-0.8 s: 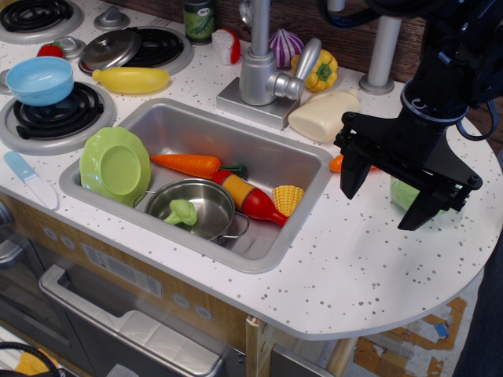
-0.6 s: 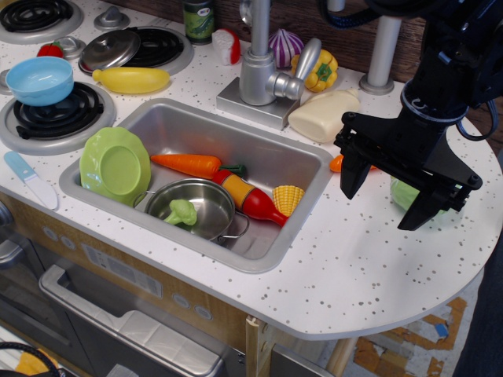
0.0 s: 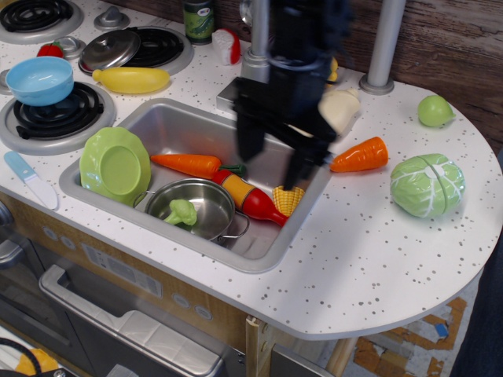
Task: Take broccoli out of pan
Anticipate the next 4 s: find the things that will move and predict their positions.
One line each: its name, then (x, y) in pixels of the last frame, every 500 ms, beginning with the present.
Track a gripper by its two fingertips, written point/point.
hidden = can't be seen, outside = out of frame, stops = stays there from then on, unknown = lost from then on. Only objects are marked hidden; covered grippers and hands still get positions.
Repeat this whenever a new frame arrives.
green toy broccoli: (182, 213) (182, 213) (182, 213) (182, 213) (186, 217) (192, 208) (234, 190) (321, 173) (335, 210)
black robot gripper: (246, 161)/(289, 189) (192, 165)/(225, 192) (179, 193)/(207, 219) (173, 206)/(199, 232) (173, 224)/(196, 238) (179, 211)/(201, 232) (218, 191)/(245, 217) (296, 174)/(333, 205) (314, 204)/(351, 240)

